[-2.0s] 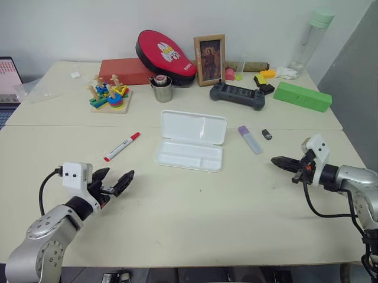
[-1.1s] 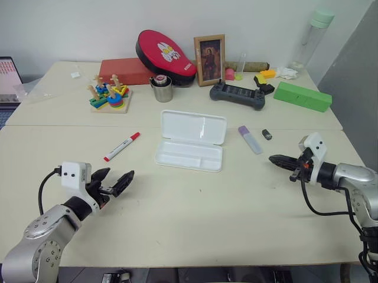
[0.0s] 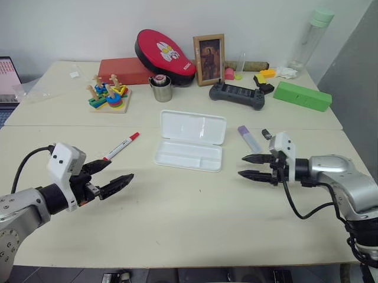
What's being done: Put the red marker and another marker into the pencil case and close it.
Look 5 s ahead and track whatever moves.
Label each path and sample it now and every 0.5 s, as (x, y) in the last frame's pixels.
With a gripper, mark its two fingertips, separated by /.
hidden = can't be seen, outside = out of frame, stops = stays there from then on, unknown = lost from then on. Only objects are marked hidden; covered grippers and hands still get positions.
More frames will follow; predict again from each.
white plastic pencil case: (191, 141) (191, 141) (191, 141) (194, 140) (191, 146) (191, 166) (192, 170) (192, 175) stops
left gripper: (112, 161)/(133, 175) (125, 153)/(144, 172) (123, 152)/(143, 171) (123, 148)/(144, 168) (123, 148)/(143, 168) (121, 148)/(141, 169) (120, 148)/(139, 169) (119, 148)/(138, 169) (101, 140)/(123, 158) (103, 138)/(125, 153) (110, 139)/(129, 151)
right gripper: (242, 159)/(238, 173) (204, 156)/(199, 179) (208, 164)/(206, 181) (210, 169)/(209, 173) (211, 175)/(210, 180) (217, 195)/(217, 200) (215, 188)/(217, 205) (214, 181)/(218, 211) (210, 146)/(211, 179) (190, 125)/(187, 158) (192, 127)/(193, 161)

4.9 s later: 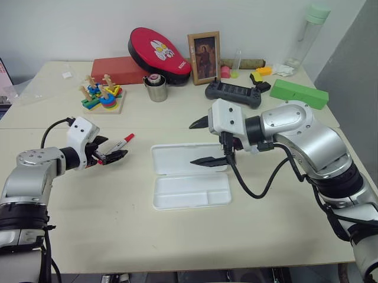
red-capped white marker: (120, 147) (120, 147) (118, 148) (118, 149) (117, 150) (117, 152) (117, 154) (168, 173) (187, 180) (194, 181) (194, 179)
left gripper: (109, 139)/(128, 151) (115, 141)/(133, 152) (120, 143)/(128, 147) (121, 144)/(126, 147) (122, 145)/(126, 148) (123, 146)/(127, 150) (124, 147)/(128, 153) (174, 167)/(177, 174) (192, 174)/(194, 181) (199, 173)/(201, 186) (198, 155)/(204, 186)
right gripper: (189, 128)/(190, 162) (203, 124)/(204, 155) (199, 125)/(201, 156) (195, 121)/(195, 152) (194, 119)/(193, 150) (197, 120)/(196, 152) (200, 122)/(199, 153) (216, 121)/(213, 151) (222, 121)/(218, 150) stops

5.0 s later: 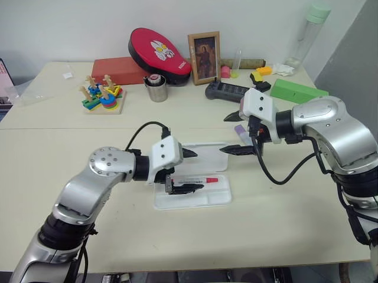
purple highlighter: (249, 140) (249, 140) (249, 140) (247, 139) (246, 140) (249, 142) (235, 163) (199, 176) (186, 190) (181, 198) (180, 200)
left gripper: (198, 155)/(204, 186) (169, 149)/(176, 184) (182, 124)/(195, 159) (185, 112)/(201, 145) (182, 110)/(198, 143) (171, 113)/(186, 145) (155, 107)/(172, 138) (153, 106)/(168, 136) (154, 103)/(167, 133) (154, 102)/(167, 133) (155, 105)/(166, 136)
right gripper: (223, 120)/(219, 150) (247, 122)/(237, 144) (249, 128)/(238, 147) (248, 134)/(239, 145) (246, 137)/(240, 143) (250, 138)/(245, 147) (233, 157)/(233, 171) (198, 169)/(198, 184) (185, 183)/(184, 197) (180, 185)/(180, 205) (183, 171)/(182, 198)

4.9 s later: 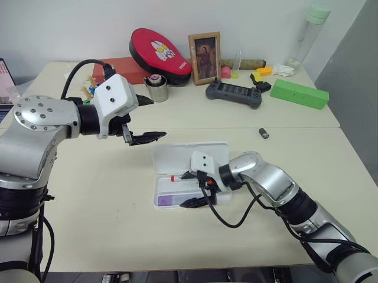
small dark gray eraser: (266, 134) (266, 134) hidden (266, 134) (263, 134) (263, 133) (261, 140) (233, 168) (212, 185) (215, 188) (217, 191)
left gripper: (155, 103)/(167, 133) (157, 116)/(166, 148) (207, 109)/(213, 146) (197, 116)/(203, 149) (192, 115)/(199, 148) (190, 114)/(197, 147) (186, 114)/(194, 146) (181, 115)/(189, 147) (176, 115)/(184, 147) stops
right gripper: (180, 178)/(180, 205) (197, 141)/(193, 168) (247, 118)/(234, 135) (260, 124)/(247, 140) (261, 128)/(253, 136) (263, 130)/(258, 134) (262, 138)/(258, 142) (231, 165)/(230, 169) (209, 181)/(209, 188) (212, 184)/(213, 194) (215, 186)/(216, 200)

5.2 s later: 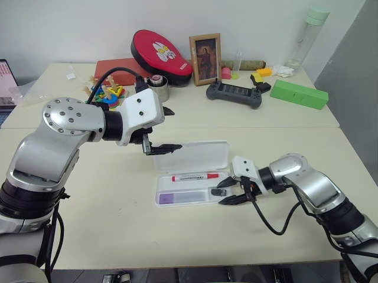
white plastic pencil case: (193, 173) (191, 173) (191, 173) (191, 173) (191, 173) (191, 173) (191, 173) (191, 173) (190, 177) (192, 184) (193, 189)
left gripper: (175, 114)/(182, 146) (170, 110)/(179, 142) (156, 108)/(169, 137) (139, 112)/(156, 139) (127, 116)/(145, 138) (130, 121)/(139, 131) (143, 132)/(146, 135) (159, 138)/(160, 140) (172, 148)/(173, 149) (177, 162)/(178, 164) (181, 171)/(182, 173)
right gripper: (216, 187)/(218, 203) (218, 160)/(218, 187) (226, 142)/(224, 163) (229, 136)/(228, 143) (231, 132)/(231, 135) (232, 130)/(232, 132) (233, 130)/(233, 132) (233, 130)/(233, 133) (233, 132)/(233, 134) (235, 136)/(235, 138) (240, 150)/(240, 152)

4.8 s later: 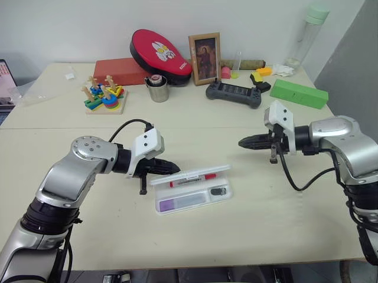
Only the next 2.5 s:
left gripper: (179, 169)/(180, 171) (184, 175)/(185, 177) (189, 187)/(190, 189) (192, 188)/(192, 191) (175, 176)/(176, 178) (137, 173)/(138, 175)
right gripper: (239, 142)/(238, 144) (243, 161)/(243, 164) (247, 170)/(247, 173) (248, 171)/(247, 173) (248, 164)/(248, 166) (255, 156)/(255, 158)

